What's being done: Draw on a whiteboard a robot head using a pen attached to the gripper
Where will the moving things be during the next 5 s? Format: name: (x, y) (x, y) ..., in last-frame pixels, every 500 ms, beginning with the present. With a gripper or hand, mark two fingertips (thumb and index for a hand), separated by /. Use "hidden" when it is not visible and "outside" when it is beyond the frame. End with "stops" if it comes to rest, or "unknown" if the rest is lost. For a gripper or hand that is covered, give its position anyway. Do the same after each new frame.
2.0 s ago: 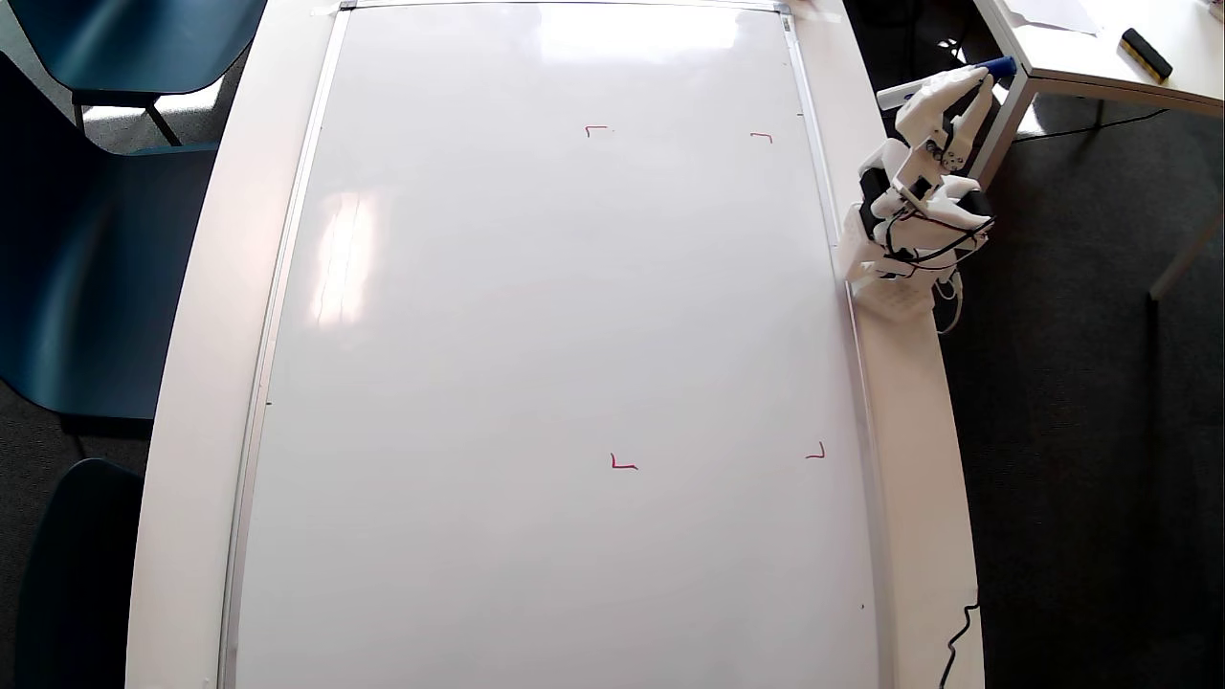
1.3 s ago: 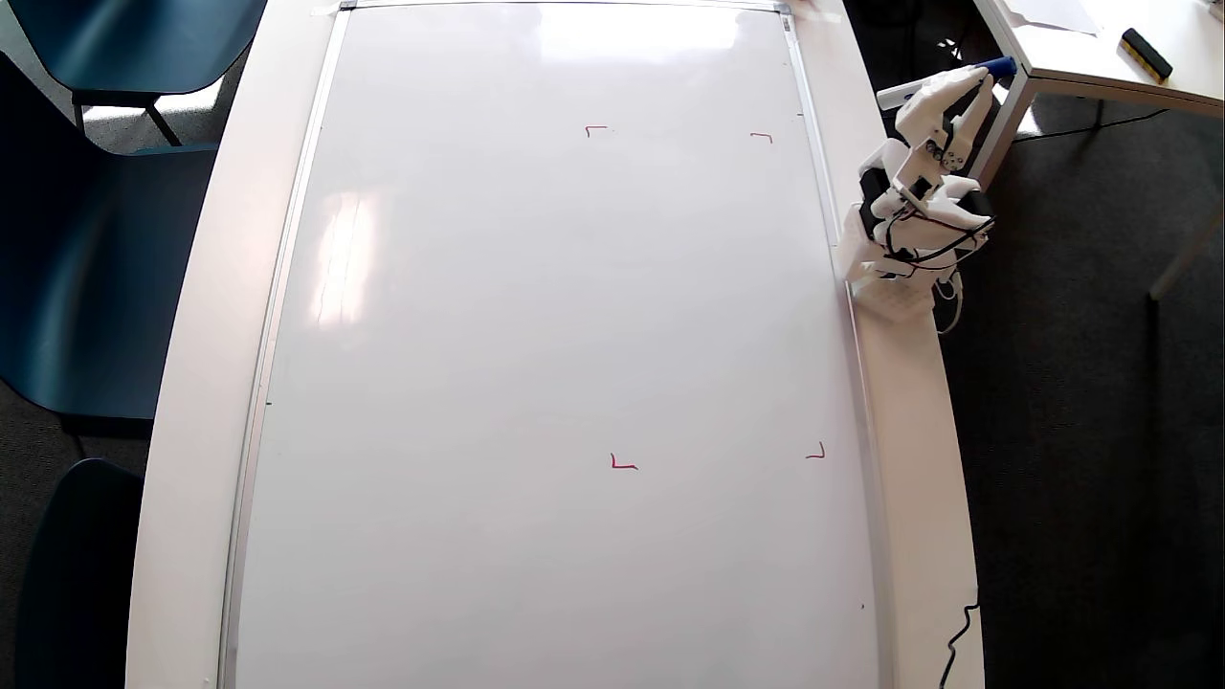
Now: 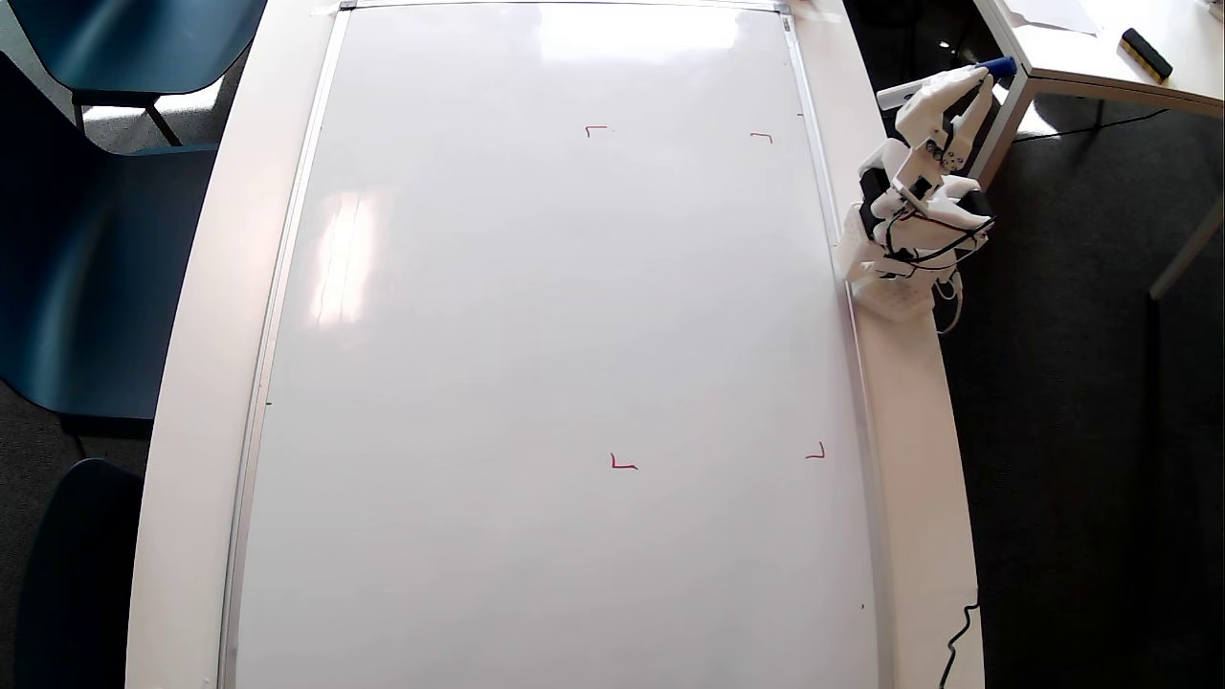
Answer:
white marker pen: (940, 84) (940, 84) (940, 84) (940, 84) (940, 84) (933, 83) (876, 94) (749, 149) (743, 158) (737, 167) (704, 222)
blue pen cap: (997, 69) (997, 69) (997, 69) (997, 69) (1078, 116) (1187, 178) hidden hidden hidden hidden hidden
human hand: outside outside outside (1091, 78)/(1070, 52) (1137, 124)/(1117, 101) (1198, 186)/(1179, 167) outside outside outside outside outside
gripper: (996, 77)/(996, 77) (996, 77)/(996, 77) (996, 77)/(996, 77) (996, 77)/(996, 77) (996, 77)/(996, 77) (996, 77)/(996, 77) (897, 70)/(897, 69) (700, 172)/(700, 172) (727, 183)/(727, 183) (712, 207)/(712, 207) (691, 276)/(691, 276)

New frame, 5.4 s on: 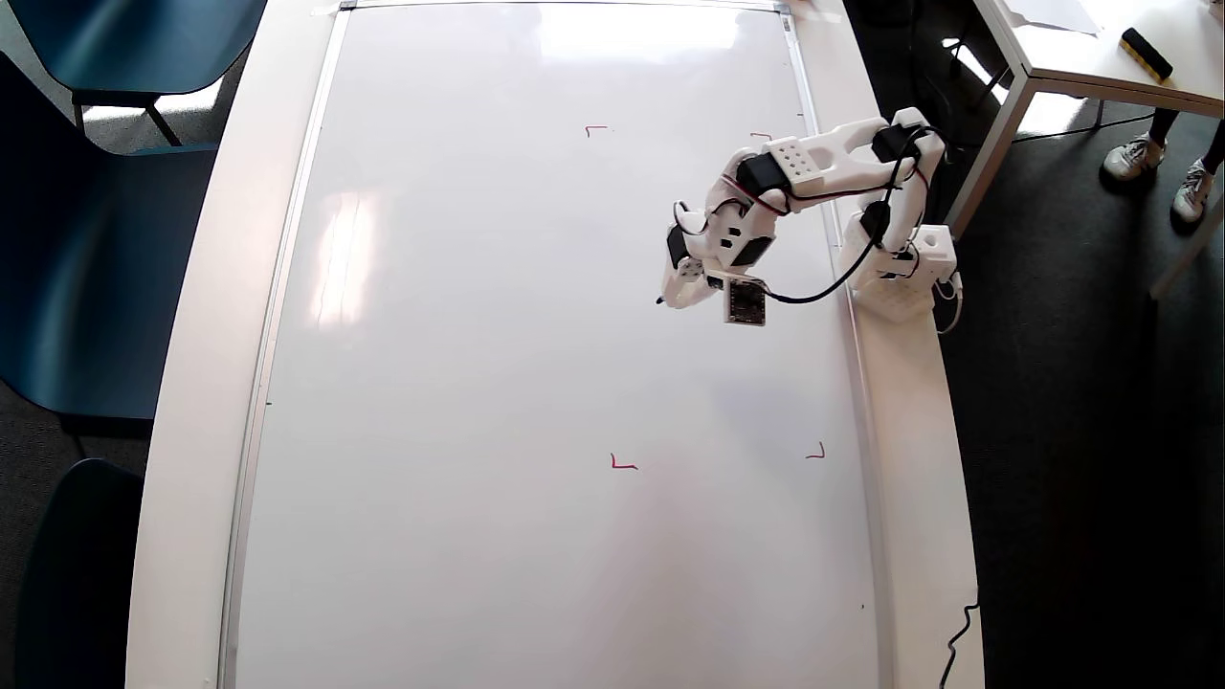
white marker pen: (678, 266) (679, 246) (658, 265) (649, 269) (652, 272) (655, 276) (681, 268) (707, 261) (728, 250) (731, 225) (727, 188)
gripper: (665, 316)/(665, 316) (672, 298)/(672, 298) (654, 314)/(654, 314) (647, 315)/(647, 315) (649, 320)/(649, 320) (661, 319)/(661, 319) (690, 310)/(690, 310) (718, 299)/(718, 299) (742, 298)/(742, 298) (739, 269)/(739, 269) (724, 226)/(724, 226)

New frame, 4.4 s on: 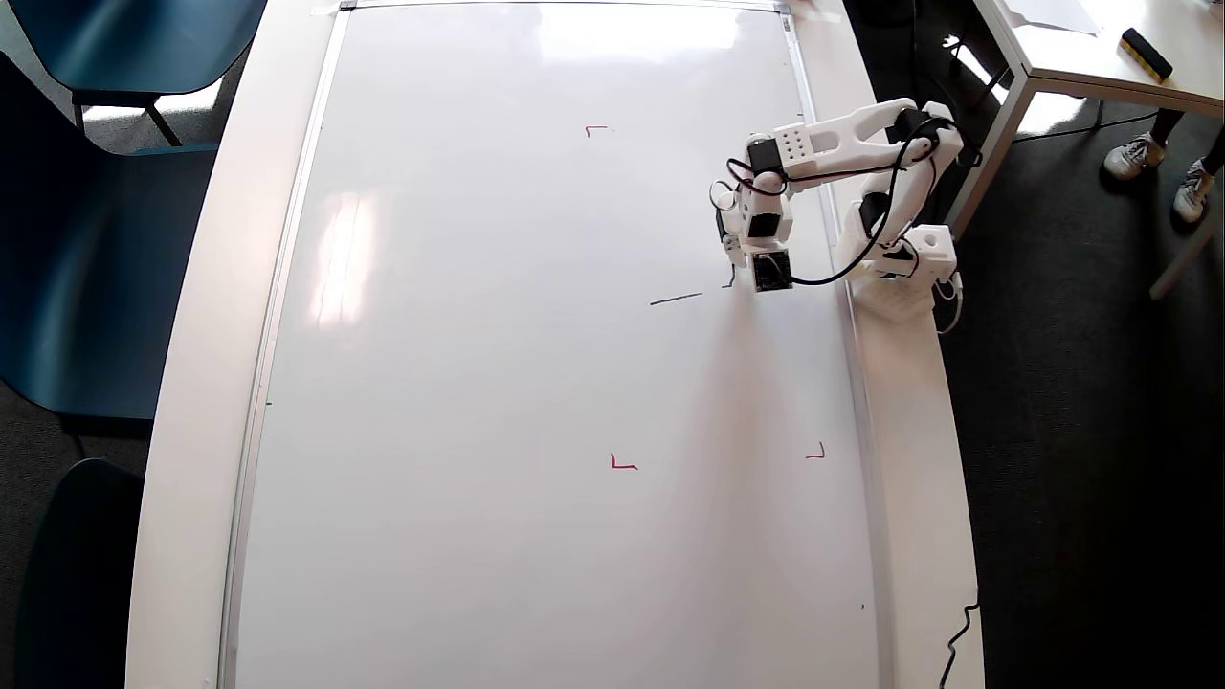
white marker pen: (731, 234) (729, 193) (720, 167) (710, 155) (701, 144) (691, 132) (664, 137) (640, 150) (628, 189) (626, 222) (630, 249)
gripper: (738, 275)/(738, 275) (729, 233)/(729, 233) (721, 210)/(721, 210) (728, 203)/(728, 203) (713, 175)/(713, 175) (691, 181)/(691, 181) (662, 186)/(662, 186) (643, 204)/(643, 203) (634, 239)/(634, 239) (636, 276)/(636, 276) (649, 307)/(649, 307)

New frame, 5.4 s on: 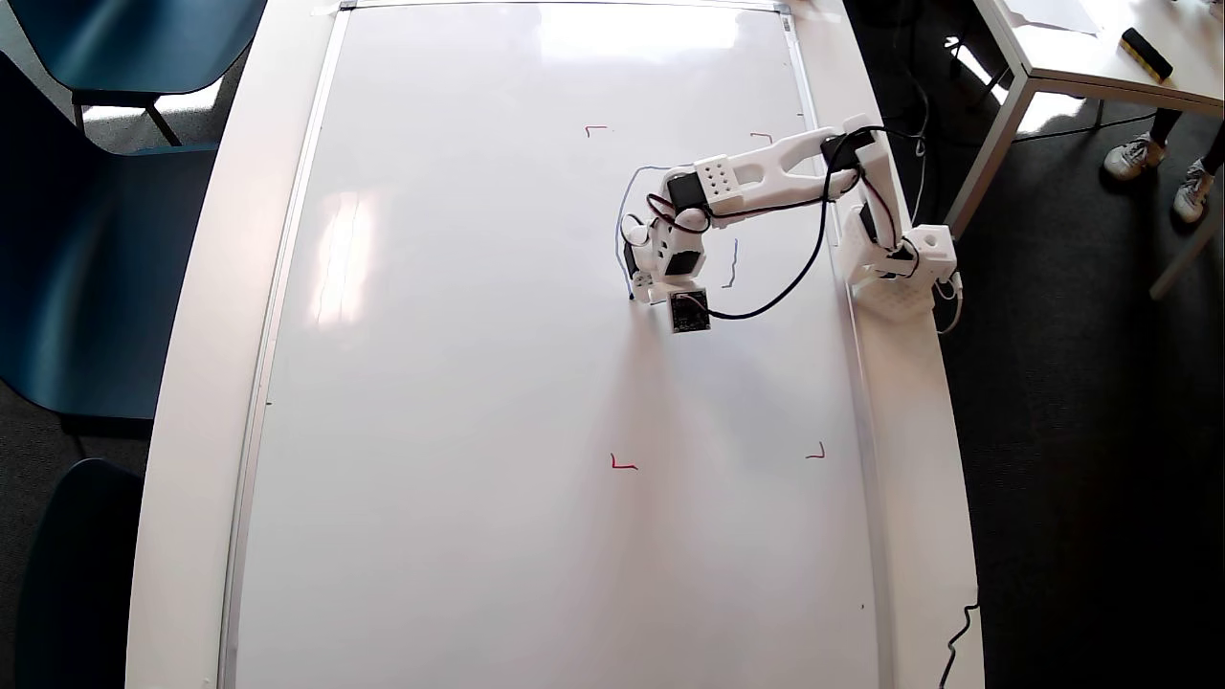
white marker pen: (636, 268) (645, 271) (658, 266) (666, 249) (677, 224) (672, 227) (662, 239) (656, 242) (653, 234) (659, 233) (670, 239)
gripper: (653, 320)/(653, 320) (674, 326)/(674, 326) (671, 312)/(671, 312) (663, 297)/(663, 297) (681, 266)/(681, 266) (679, 276)/(679, 276) (669, 289)/(669, 289) (660, 291)/(659, 291) (656, 279)/(656, 279) (667, 276)/(667, 276) (681, 275)/(681, 274)

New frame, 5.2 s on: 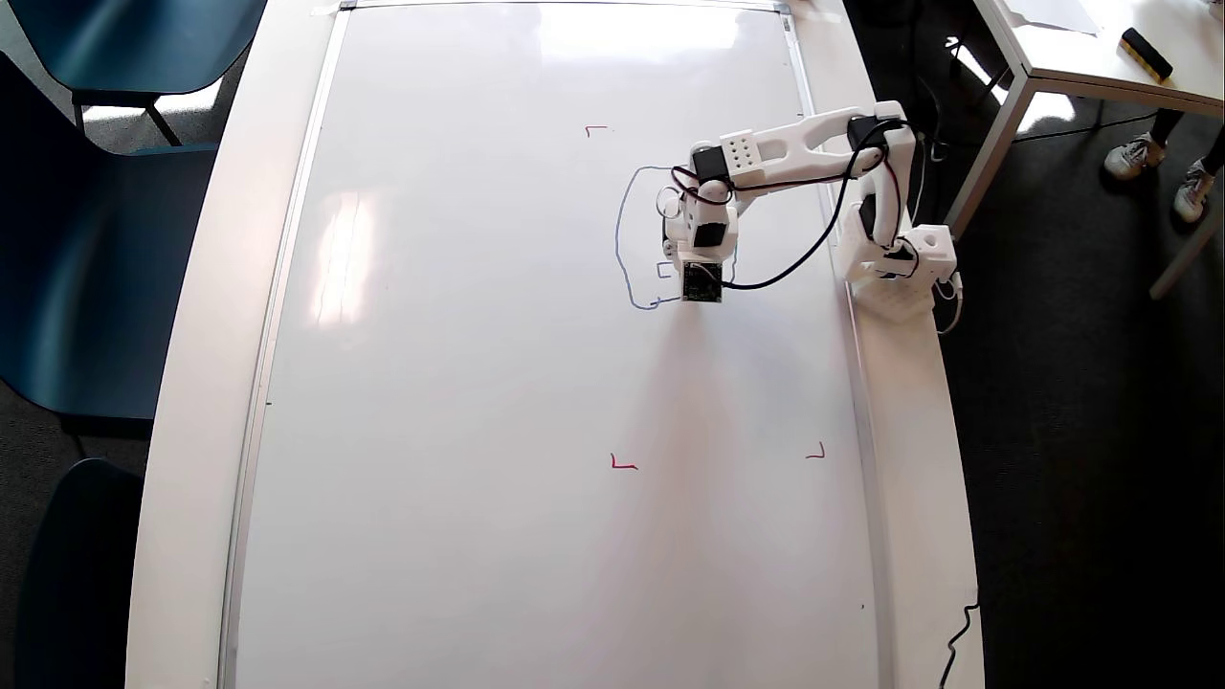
white marker pen: (674, 241) (671, 236) (667, 230) (676, 182) (670, 168) (657, 173) (657, 178) (659, 182) (663, 179) (667, 171) (664, 168)
gripper: (683, 285)/(683, 285) (674, 289)/(674, 289) (664, 287)/(664, 287) (669, 233)/(669, 233) (670, 218)/(670, 218) (657, 220)/(657, 220) (650, 229)/(650, 229) (657, 233)/(657, 233) (670, 234)/(670, 234) (673, 216)/(673, 216) (665, 212)/(665, 212)

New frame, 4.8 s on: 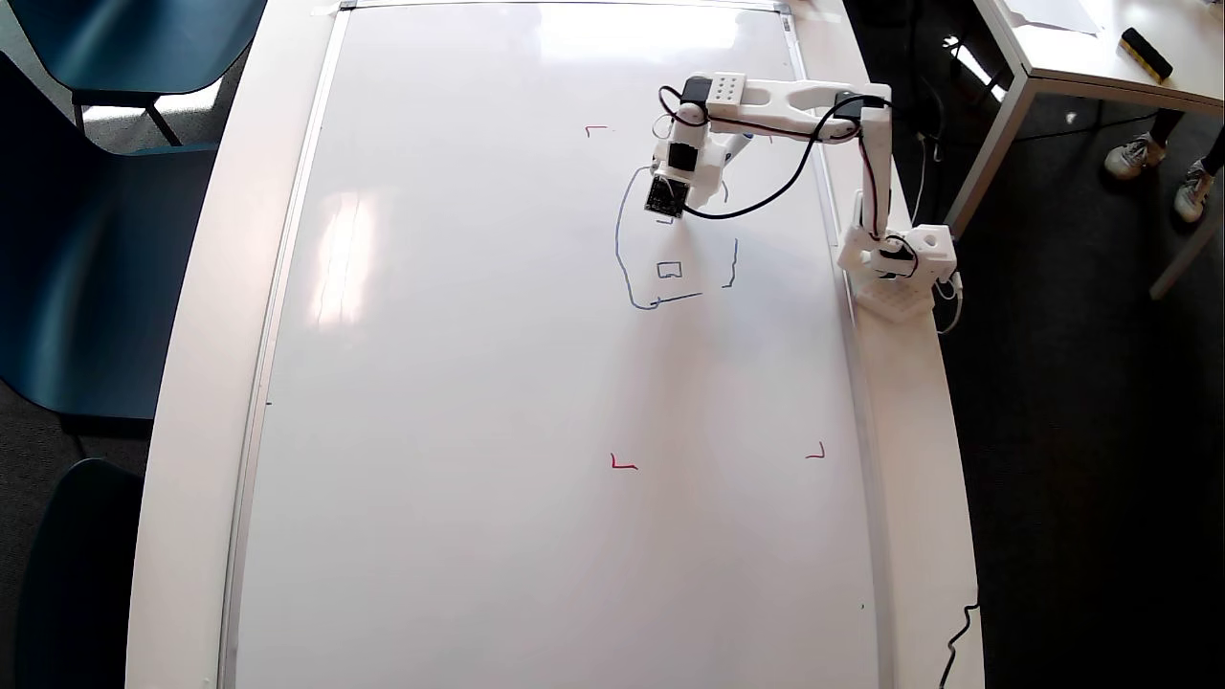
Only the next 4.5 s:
white marker pen: (670, 167) (658, 173) (655, 184) (678, 176) (692, 192) (689, 200) (687, 205) (689, 203) (691, 195) (688, 189)
gripper: (674, 213)/(674, 213) (656, 219)/(656, 219) (652, 232)/(652, 232) (680, 230)/(680, 229) (707, 240)/(707, 240) (698, 247)/(698, 247) (698, 253)/(698, 253) (707, 252)/(707, 252) (710, 239)/(710, 239) (703, 235)/(703, 235)

